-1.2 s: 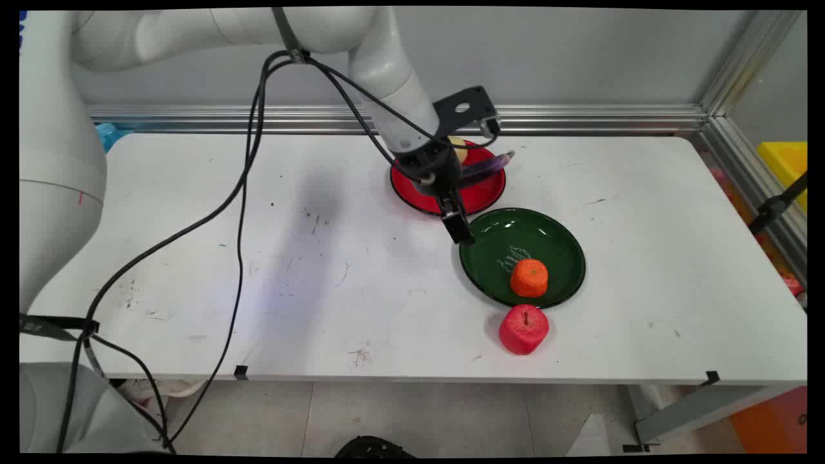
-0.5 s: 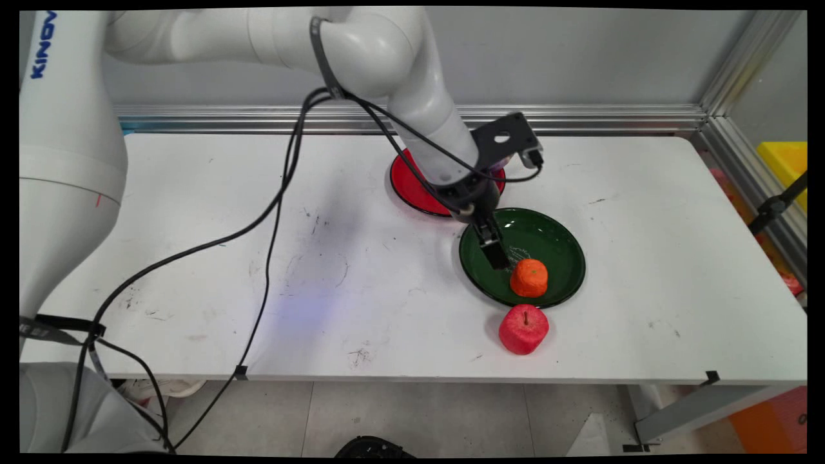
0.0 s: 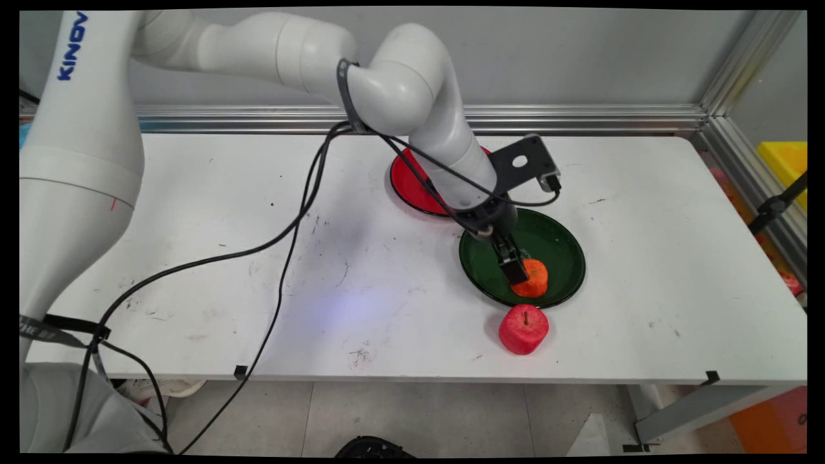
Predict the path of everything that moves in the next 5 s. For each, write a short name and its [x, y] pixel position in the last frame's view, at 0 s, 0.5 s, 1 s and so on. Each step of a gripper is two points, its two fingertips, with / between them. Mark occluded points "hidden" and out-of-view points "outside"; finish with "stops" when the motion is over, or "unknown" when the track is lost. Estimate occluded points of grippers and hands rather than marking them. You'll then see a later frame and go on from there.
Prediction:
orange fruit: [528, 277] [528, 277] [528, 277] [530, 275] [531, 273] [531, 263] [521, 236] [499, 213] [479, 198] [470, 190] [469, 189]
robot gripper: [520, 281]/[512, 251] [526, 292]/[518, 261] [528, 296]/[521, 266] [530, 293]/[523, 265] [531, 290]/[526, 264] [531, 278]/[526, 254] [521, 250]/[517, 226] [500, 226]/[497, 203] [480, 210]/[477, 188] [471, 202]/[469, 181] [470, 201]/[468, 180]

